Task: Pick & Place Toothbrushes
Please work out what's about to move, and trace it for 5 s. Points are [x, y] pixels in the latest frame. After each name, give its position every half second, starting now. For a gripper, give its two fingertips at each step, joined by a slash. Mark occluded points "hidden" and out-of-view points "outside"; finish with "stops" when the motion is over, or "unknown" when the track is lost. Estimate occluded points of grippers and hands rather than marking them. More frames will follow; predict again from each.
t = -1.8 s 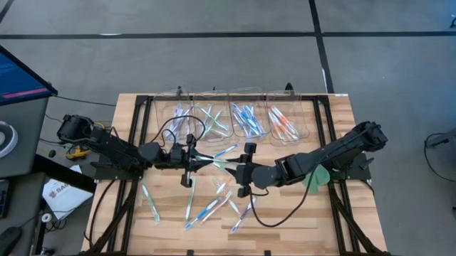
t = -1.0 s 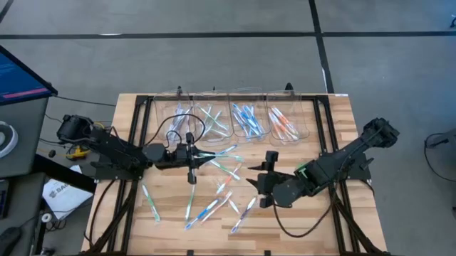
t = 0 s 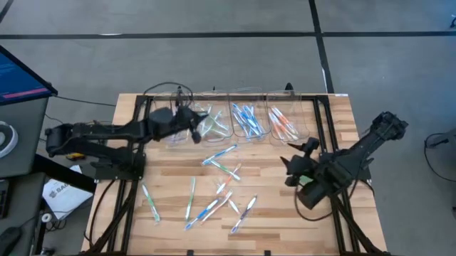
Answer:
robot's left gripper: [208, 113]/[208, 114] [211, 106]/[212, 106] [213, 104]/[213, 105] [213, 104]/[216, 108] [211, 103]/[217, 110] [216, 115]/[219, 124] [216, 141]/[217, 149] [212, 161]/[212, 169] [213, 167]/[212, 174] [213, 167]/[212, 174] [208, 169]/[207, 176]
robot's right gripper: [280, 156]/[287, 143] [281, 162]/[288, 150] [278, 164]/[285, 152] [277, 165]/[284, 154] [277, 164]/[284, 152] [270, 174]/[274, 161] [260, 179]/[263, 166] [244, 191]/[244, 178] [239, 204]/[238, 192] [228, 204]/[230, 195] [229, 207]/[232, 197]

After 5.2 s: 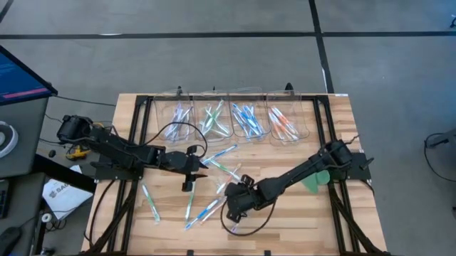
orange toothbrush: [227, 196] [227, 196] [227, 196] [227, 196] [239, 188] [258, 175] [272, 161] [279, 144] [285, 128] [288, 122] [289, 122]
orange toothbrush: [229, 179] [229, 179] [229, 179] [229, 179] [234, 173] [244, 164] [250, 157] [251, 155] stops
orange toothbrush: [217, 208] [217, 208] [217, 208] [216, 208] [218, 210] [221, 215] stops
green toothbrush: [224, 169] [224, 169] [224, 169] [224, 169] [225, 164] [226, 157] [227, 154] [228, 156] stops
robot's left gripper: [208, 169]/[207, 176] [208, 169]/[207, 176] [208, 169]/[207, 176] [207, 169]/[207, 175] [207, 171]/[206, 178] [206, 176]/[205, 182] [208, 175]/[206, 182] [211, 169]/[209, 176] [211, 162]/[210, 169] [212, 153]/[211, 160] [212, 157]/[211, 164]
robot's right gripper: [228, 204]/[232, 194] [230, 207]/[235, 196] [228, 209]/[234, 199] [230, 206]/[235, 197] [238, 202]/[239, 201] [252, 195]/[252, 195] [285, 152]/[286, 152] [290, 120]/[291, 120] [291, 124]/[295, 121] [285, 129]/[293, 122] [274, 149]/[279, 137]

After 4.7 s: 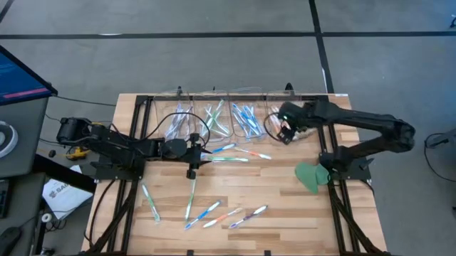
orange toothbrush: [253, 153] [253, 153] [253, 153] [253, 153] [253, 153] [253, 153] [253, 153] [253, 157] [254, 164] [262, 169] [276, 155]
green toothbrush: [229, 159] [229, 159] [229, 159] [229, 159] [229, 159] [229, 159] [229, 159] [228, 160] [226, 166] [224, 170] [224, 170]
robot's right gripper: [284, 130]/[292, 122] [268, 164]/[270, 152] [260, 164]/[264, 153] [257, 163]/[260, 152] [256, 161]/[259, 151] [251, 162]/[255, 152] [250, 166]/[253, 156] [250, 167]/[254, 158] [253, 168]/[253, 167] [257, 167]/[257, 167] [281, 142]/[282, 142]

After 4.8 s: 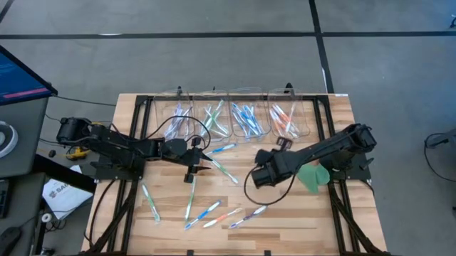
orange toothbrush: [272, 166] [284, 133] [283, 121] stops
green toothbrush: [190, 199] [190, 199] [190, 199] [190, 199] [190, 199] [190, 199] [190, 199] [190, 199] [190, 199] [192, 192] [195, 184]
robot's left gripper: [212, 162]/[210, 168] [212, 162]/[210, 168] [212, 161]/[211, 168] [212, 162]/[211, 168] [202, 175]/[200, 182] [200, 197]/[196, 202] [210, 195]/[207, 203] [213, 209]/[211, 218] [212, 207]/[211, 217] [212, 203]/[212, 212] [211, 204]/[211, 212]
robot's right gripper: [272, 153]/[272, 153] [293, 124]/[293, 124] [287, 112]/[288, 111] [284, 116]/[292, 112] [284, 117]/[291, 110] [266, 151]/[269, 141] [268, 178]/[268, 167] [270, 197]/[269, 186] [267, 221]/[264, 210] [271, 236]/[267, 226] [269, 236]/[265, 226]

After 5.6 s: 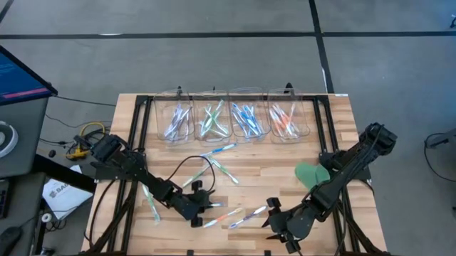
blue toothbrush: [203, 206] [208, 200] [212, 204] [215, 210] [215, 212] [216, 214] [219, 214] [221, 213] [224, 211] [226, 209] [228, 205]
robot's left gripper: [211, 206]/[211, 207] [217, 204]/[217, 205] [217, 199]/[217, 200] [221, 211]/[221, 212] [220, 213]/[220, 214] [221, 216]/[220, 217] [222, 219]/[222, 220] [225, 212]/[225, 213] [228, 209]/[227, 210] stops
robot's right gripper: [267, 240]/[263, 229] [267, 239]/[263, 229] [259, 228]/[257, 219] [250, 228]/[249, 221] [245, 233]/[243, 219] [237, 234]/[234, 218] [233, 227]/[231, 213] [231, 226]/[228, 211] [226, 217]/[225, 203] [225, 213]/[225, 205] [224, 210]/[224, 209]

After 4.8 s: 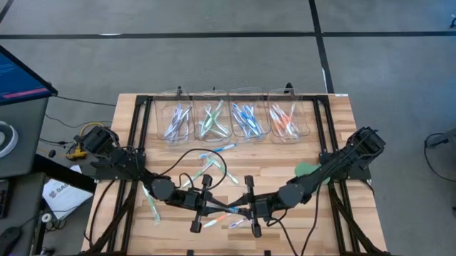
blue toothbrush: [227, 208] [230, 200] [241, 158] [252, 116] [248, 115] [247, 119] stops
robot's left gripper: [228, 208]/[228, 209] [227, 192]/[227, 203] [201, 159]/[202, 171] [200, 151]/[202, 162] [201, 155]/[203, 165] [201, 161]/[202, 172] [202, 164]/[202, 175] [201, 172]/[200, 183] [201, 173]/[200, 184] [201, 173]/[200, 184] [200, 177]/[199, 187]
robot's right gripper: [224, 209]/[224, 208] [227, 201]/[227, 200] [246, 146]/[246, 145] [254, 97]/[254, 97] [247, 105]/[248, 104] [240, 102]/[246, 98] [239, 152]/[241, 145] [231, 171]/[232, 166] [226, 176]/[230, 168] [225, 175]/[230, 167] [226, 177]/[230, 172]

